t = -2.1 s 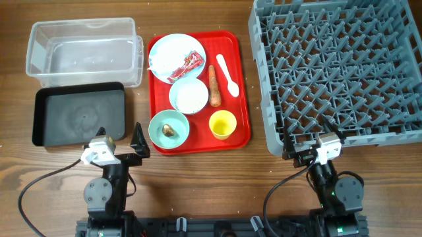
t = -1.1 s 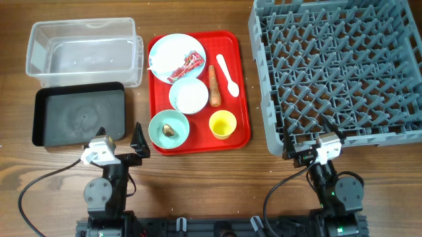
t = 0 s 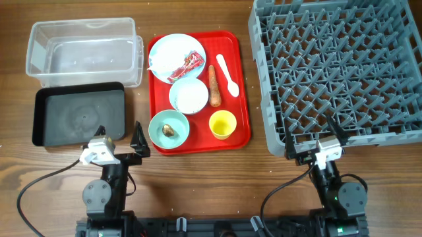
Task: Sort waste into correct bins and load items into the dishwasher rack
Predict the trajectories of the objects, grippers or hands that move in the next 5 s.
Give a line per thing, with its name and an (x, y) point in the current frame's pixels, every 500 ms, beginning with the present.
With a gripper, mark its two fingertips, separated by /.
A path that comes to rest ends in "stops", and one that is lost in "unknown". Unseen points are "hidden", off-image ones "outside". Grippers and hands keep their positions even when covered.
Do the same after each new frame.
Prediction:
crumpled white tissue: (160, 63) (160, 63) hidden (160, 63) hidden hidden (61, 60) stops
crumpled white tissue: (173, 56) (173, 56) (173, 56) (173, 56) hidden hidden hidden (85, 59) stops
robot's left gripper: (104, 126)/(137, 122) (103, 86)/(140, 82) (139, 63)/(174, 63) (152, 49)/(182, 52) (165, 61)/(182, 64) (152, 18)/(152, 18) (78, 49)/(107, 36) (168, 40)/(195, 46) (178, 59)/(191, 61) (174, 39)/(174, 39) (173, 56)/(193, 61)
robot's right gripper: (287, 124)/(325, 113) (295, 110)/(337, 95) (272, 98)/(304, 89) (270, 102)/(301, 98) stops

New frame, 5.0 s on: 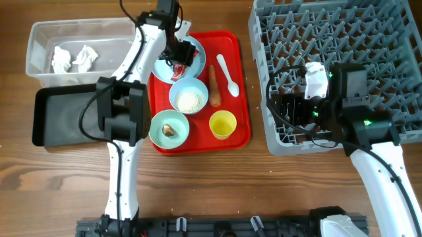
red snack wrapper: (183, 63) (168, 59) (131, 36) (106, 59) stops
mint green bowl: (169, 129) (169, 129) (169, 129) (169, 129) (169, 129) (169, 129) (162, 117) (124, 106) (73, 102) (79, 95) (104, 103)
brown food scrap: (169, 130) (169, 130) (169, 130) (169, 130) (169, 130) (169, 130) (160, 116) hidden hidden (66, 122) (65, 122)
robot's left gripper: (173, 56)/(193, 61) (184, 60)/(184, 60) (110, 20)/(110, 20) (86, 49)/(114, 34) (169, 100)/(199, 100) (180, 126)/(200, 125) (187, 127)/(187, 127) (105, 86)/(105, 86) (69, 93)/(69, 93) (68, 88)/(68, 88) (150, 86)/(150, 86)

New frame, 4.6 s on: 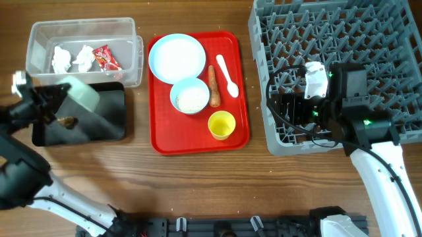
mint green bowl: (80, 93) (110, 106) (141, 118) (171, 130) (171, 130) (170, 132) stops
light blue bowl: (190, 95) (190, 95) (190, 95) (190, 95) (190, 95) (188, 97) (170, 96) (103, 109) (72, 109) (71, 95) (70, 91)
white rice: (191, 100) (191, 100) (191, 100) (191, 100) (191, 100) hidden (169, 101) (98, 114) (73, 127) (76, 127) (79, 125)
robot's left gripper: (70, 85)/(70, 85) (164, 97)/(164, 97) (190, 130)/(190, 130) (184, 94)/(208, 99) (193, 95)/(209, 103) (200, 108)/(201, 108) (203, 91)/(203, 91) (106, 92)/(106, 92) (72, 98)/(72, 98) (66, 85)/(65, 85) (61, 81)/(61, 81)

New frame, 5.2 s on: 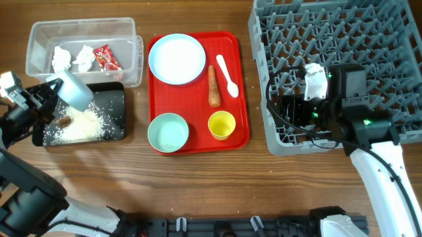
light blue bowl: (71, 91) (99, 85) (152, 93) (177, 96) stops
orange carrot: (214, 87) (214, 87) (214, 87) (214, 87) (214, 87) (214, 87) (215, 86) (126, 74) (85, 104) (93, 112) (92, 112)
robot's left gripper: (61, 81)/(61, 81) (97, 74)/(97, 73) (198, 88)/(198, 88) (185, 98)/(195, 101) (192, 71)/(215, 74) (210, 82)/(227, 82) (216, 86)/(219, 86) (116, 70)/(120, 67) (84, 111)/(85, 108) (88, 119)/(91, 108) (176, 89)/(194, 87)

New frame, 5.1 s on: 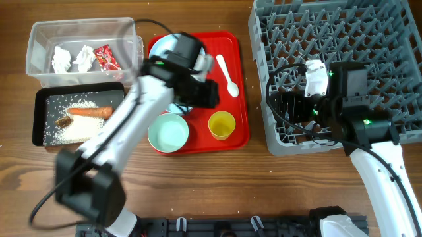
yellow cup: (222, 124) (224, 123) (224, 81) (222, 70) (258, 76) (314, 111) (317, 124) (314, 128) stops
robot's left gripper: (201, 99)/(218, 101) (212, 118)/(212, 118) (207, 75)/(207, 75) (213, 77)/(213, 77) (212, 82)/(214, 74) (183, 94)/(199, 91) (180, 95)/(197, 93) (179, 95)/(196, 92) (152, 82)/(174, 79) (127, 84)/(158, 74) (122, 84)/(156, 73)
robot's right gripper: (268, 100)/(298, 96) (268, 102)/(299, 98) (248, 84)/(266, 66) (230, 79)/(235, 63) (257, 69)/(262, 62) (314, 107)/(335, 112) (306, 113)/(335, 119) (303, 80)/(334, 86) (266, 72)/(294, 72) (233, 55)/(258, 51) (225, 82)/(240, 78)

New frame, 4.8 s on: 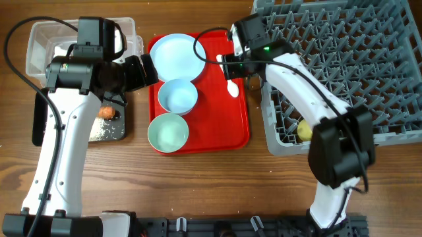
light blue bowl: (177, 96) (180, 97) (180, 97) (181, 97) (181, 97) (186, 96) (230, 55) (287, 19) (286, 28) (276, 32) (275, 32)
white plastic spoon: (228, 76) (229, 76) (225, 92) (197, 125) stops
robot's left gripper: (122, 84)/(156, 73) (122, 84)/(156, 73) (122, 84)/(156, 73) (121, 84)/(155, 73) (127, 88)/(162, 78) (90, 89)/(122, 70) stops
robot's right gripper: (224, 68)/(241, 65) (225, 85)/(238, 81) (235, 94)/(235, 94) (208, 110)/(220, 110) (217, 73)/(235, 76) (201, 94)/(209, 95) (242, 65)/(243, 65) outside (292, 9)/(296, 5) (256, 22)/(272, 1) (213, 59)/(244, 45)

